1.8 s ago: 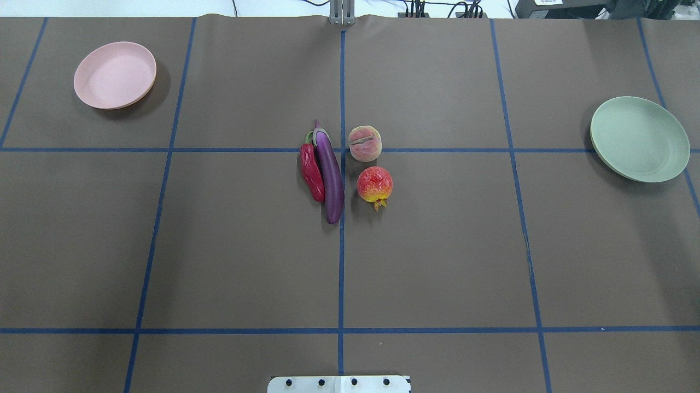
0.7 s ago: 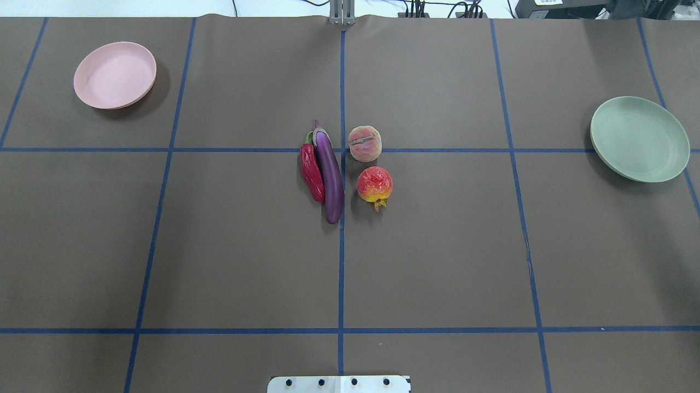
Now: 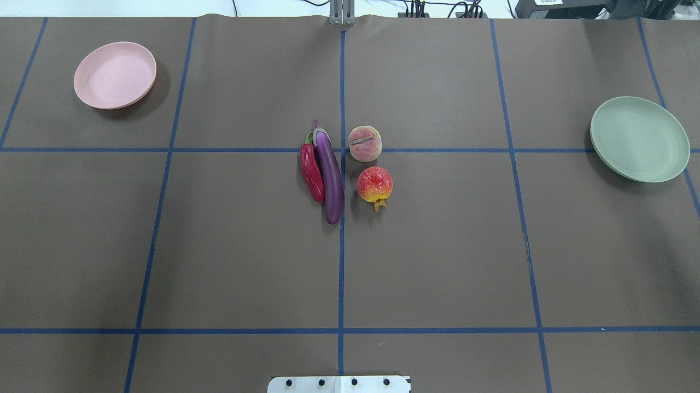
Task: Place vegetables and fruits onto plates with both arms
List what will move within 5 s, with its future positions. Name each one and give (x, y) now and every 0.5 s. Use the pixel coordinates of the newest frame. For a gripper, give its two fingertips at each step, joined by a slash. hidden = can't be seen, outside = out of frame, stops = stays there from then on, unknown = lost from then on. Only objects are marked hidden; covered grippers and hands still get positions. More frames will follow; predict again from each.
red pomegranate: (375, 186) (375, 186) (375, 186) (375, 186) (375, 186) (375, 186) (375, 186) (377, 182) (435, 147) (534, 101) (622, 96)
robot's right gripper: outside (653, 120)/(680, 106) (496, 123)/(529, 109) (388, 148)/(426, 136) (361, 177)/(400, 163) (359, 189)/(396, 174) (358, 195)/(394, 180) (360, 195)/(389, 182) (398, 161)/(429, 147) (521, 115)/(548, 98) (615, 110)/(634, 91)

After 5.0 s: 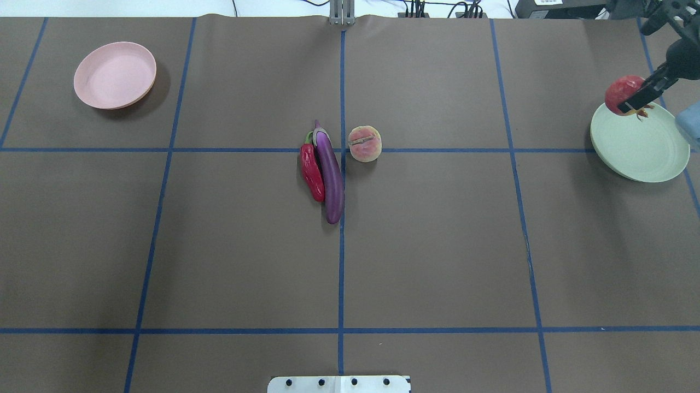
red pomegranate: (627, 96) (646, 124) (652, 145) (646, 158) (645, 163) stops
peach: (364, 143) (364, 143) (364, 143) (364, 143) (364, 143) (364, 143) (365, 142) (367, 140) (368, 138) (399, 128) (503, 99)
robot's right gripper: (617, 111)/(636, 92) (644, 139)/(659, 121) (630, 118)/(656, 103) (553, 85)/(586, 72) (437, 105)/(476, 92) (366, 128)/(405, 115) (351, 145)/(388, 131) (347, 149)/(383, 135) (349, 152)/(382, 140) (367, 134)/(396, 123) (475, 108)/(500, 91)

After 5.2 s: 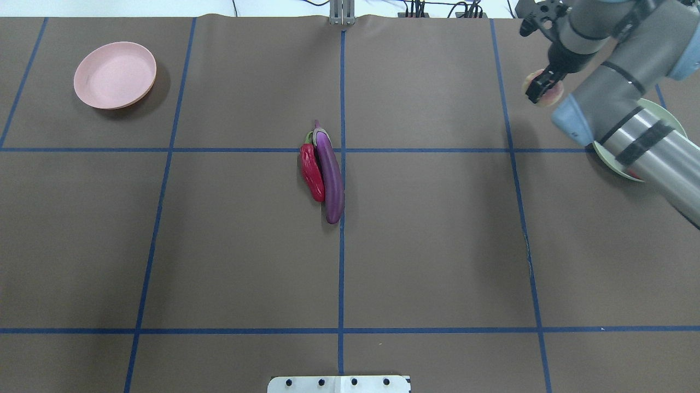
peach: (544, 87) (611, 104) (632, 124) (615, 132) stops
robot's left gripper: outside outside outside outside outside (25, 100)/(68, 104) (185, 143)/(227, 139) (269, 166)/(310, 159) (303, 201)/(344, 197) (318, 210)/(355, 207) (323, 211)/(346, 210)
robot's right gripper: (531, 102)/(554, 84) (624, 117)/(640, 98) (628, 121)/(653, 105) outside outside outside outside stops

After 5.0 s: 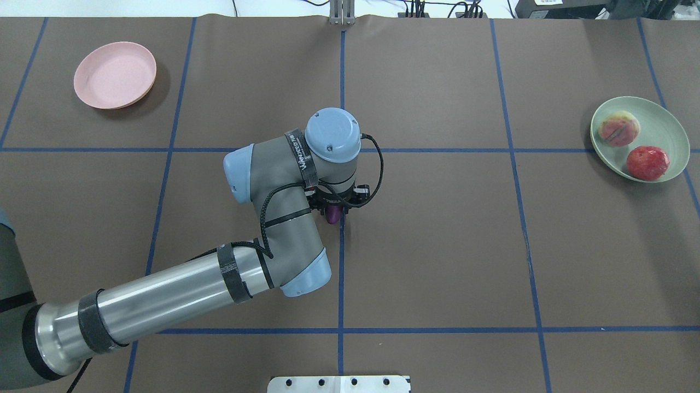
purple eggplant: (330, 176) (326, 139) (292, 101) (195, 58) (116, 33) (116, 54) (125, 63) stops
robot's left gripper: (324, 211)/(346, 210) (330, 194)/(345, 193) (299, 129)/(313, 124) (194, 69)/(209, 64) (117, 60)/(132, 59) (113, 94)/(131, 94) (118, 92)/(156, 93) (168, 91)/(207, 92) (270, 139)/(309, 135) (291, 157)/(329, 151) (302, 171)/(335, 166)

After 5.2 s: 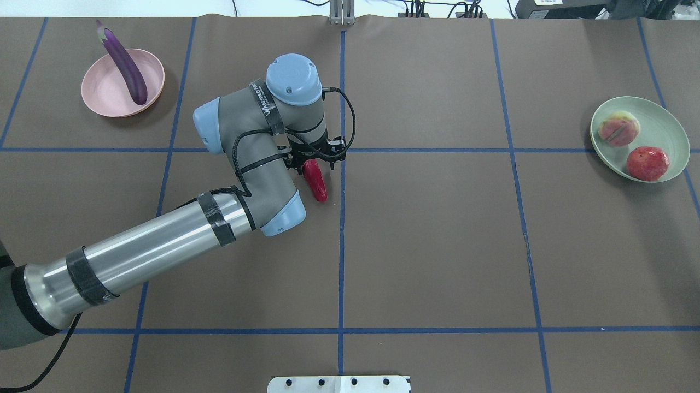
red chili pepper: (313, 170) (304, 155) (238, 101) (135, 47) (108, 63) (101, 77) stops
robot's left gripper: (302, 172)/(332, 167) (302, 162)/(314, 160) (242, 103)/(255, 105) (128, 52)/(142, 56) (90, 50)/(105, 53) (81, 66)/(111, 68) (74, 59)/(112, 60) outside/(25, 49) outside outside outside

